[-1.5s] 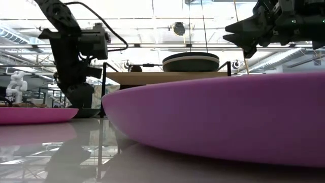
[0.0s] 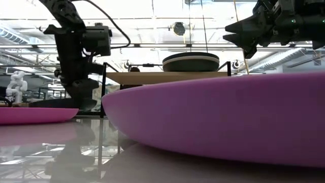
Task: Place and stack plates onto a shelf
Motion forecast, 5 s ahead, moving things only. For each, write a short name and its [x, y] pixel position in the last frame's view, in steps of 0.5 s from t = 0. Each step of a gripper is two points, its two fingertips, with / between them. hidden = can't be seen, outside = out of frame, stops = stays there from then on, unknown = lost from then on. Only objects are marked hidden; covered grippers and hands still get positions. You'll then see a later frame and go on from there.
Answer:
dark green plate: [63, 105] [76, 81] [89, 57] [142, 27] [175, 35] [184, 36] [188, 41] [191, 55] [191, 58] stops
robot's left gripper: [80, 106]/[80, 106] [79, 92]/[79, 92] [90, 59]/[90, 59] [152, 20]/[152, 20] [178, 32]/[179, 32] [184, 29]/[184, 30] [184, 29]/[184, 30] [186, 20]/[188, 20] [161, 4]/[164, 3] [145, 22]/[148, 20] [139, 39]/[142, 36]
robot's right gripper: [225, 30]/[222, 37] [225, 31]/[222, 39] [225, 32]/[222, 40] [224, 33]/[222, 40] [224, 32]/[222, 40] [224, 31]/[221, 38] [224, 31]/[221, 38] [224, 32]/[222, 39] [226, 45]/[223, 51] [228, 45]/[225, 53] [227, 40]/[224, 49]

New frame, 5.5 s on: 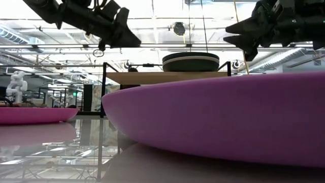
teal plate: hidden hidden hidden hidden hidden hidden [301, 74] [227, 14] [184, 2] [148, 14] [137, 43]
robot's left gripper: [137, 45]/[141, 42] [143, 23]/[145, 19] [137, 5]/[139, 0] [127, 5]/outside [126, 10]/[128, 5] [126, 12]/[128, 8] [126, 13]/[128, 8] [126, 14]/[128, 8] outside [105, 4]/outside [104, 11]/[105, 6]
robot's right gripper: [226, 31]/[223, 39] [235, 16]/[228, 26] [243, 18]/[235, 27] [289, 65]/[273, 73] outside outside [302, 89]/[302, 89] [222, 10]/[222, 10] [199, 3]/[199, 3] [168, 24]/[168, 24] [156, 53]/[156, 53]

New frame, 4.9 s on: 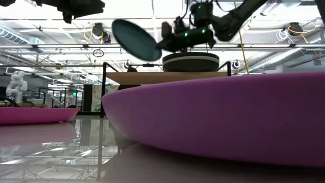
teal plate: [137, 40] [139, 53] [141, 56] [141, 57] [142, 58] [141, 68] stops
robot's left gripper: [104, 10]/[105, 5] [103, 11]/[104, 6] [103, 11]/[104, 6] [103, 12]/[104, 7] [103, 12]/[104, 7] [104, 14]/[105, 9] [105, 17]/[107, 11] [120, 27]/[122, 23] [116, 53]/[119, 50] [79, 93]/[83, 92] [63, 107]/[69, 108]
robot's right gripper: [156, 46]/[156, 46] [157, 58]/[157, 58] [160, 61]/[160, 61] [160, 61]/[160, 61] [161, 62]/[161, 62] [160, 62]/[162, 63] [155, 31]/[158, 34] [181, 9]/[181, 12] [216, 12]/[214, 16] [217, 15]/[215, 18] [217, 16]/[215, 20]

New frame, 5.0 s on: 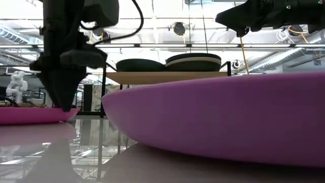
bright pink plate: [23, 116] [29, 114] [112, 47] [145, 29] [144, 43] [142, 53] hidden hidden hidden hidden hidden
robot's left gripper: [62, 109]/[67, 110] [56, 121]/[56, 121] [110, 41]/[110, 41] [150, 8]/[150, 8] [144, 39]/[144, 39] [142, 44]/[142, 44] [139, 44]/[141, 45] [149, 11]/[151, 10] outside [140, 14]/[141, 7] [139, 9]/[140, 1]
robot's right gripper: [217, 16]/[215, 20] [217, 17]/[215, 21] [216, 18]/[214, 21] [216, 19]/[214, 22] [216, 19]/[214, 22] [216, 19]/[214, 22] [216, 19]/[214, 22] [218, 29]/[216, 32] [229, 30]/[224, 34] [221, 41]/[214, 46] [255, 85]/[244, 89]

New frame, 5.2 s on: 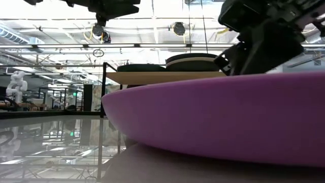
purple plate: [249, 118] [249, 118] [253, 114] [257, 119] [218, 91] [155, 32] [149, 29] [142, 58] [139, 60] [140, 60] [141, 63]
robot's left gripper: [139, 9]/[140, 2] [139, 13]/[141, 6] [140, 19]/[142, 13] [140, 20]/[142, 14] [115, 22]/[117, 17] [91, 30]/[93, 24] [92, 31]/[93, 24] [93, 29]/[93, 22] [93, 29]/[93, 21] [95, 31]/[95, 22] [98, 32]/[98, 24]
robot's right gripper: [242, 81]/[232, 86] [227, 78]/[220, 84] [224, 115]/[217, 118] [220, 117]/[218, 118] [195, 107]/[195, 107] [173, 18]/[173, 18] [161, 37]/[161, 37] [158, 63]/[158, 63] [154, 43]/[157, 48] [151, 15]/[151, 19] [142, 60]/[143, 61]

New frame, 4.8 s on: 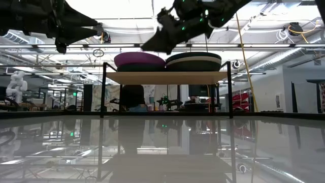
purple plate: [140, 60] [142, 67] stops
pale pink plate: hidden hidden hidden hidden hidden hidden [0, 98] [105, 41] [145, 35] [146, 54] [143, 63]
robot's left gripper: [97, 31]/[97, 23] [98, 33]/[99, 25] [98, 43]/[98, 35] [104, 49]/[101, 40] [54, 87]/[45, 77] outside outside [112, 28]/[112, 28] [130, 28]/[130, 28] [130, 61]/[130, 61] [126, 54]/[131, 52]
robot's right gripper: [142, 47]/[143, 49] [144, 57]/[145, 58] [145, 30]/[145, 31] [190, 16]/[190, 18] [214, 14]/[213, 16] [214, 16]/[213, 18] [214, 16]/[213, 18] [214, 14]/[213, 16] [213, 13]/[212, 15] [212, 17]/[212, 19] [213, 21]/[212, 23]

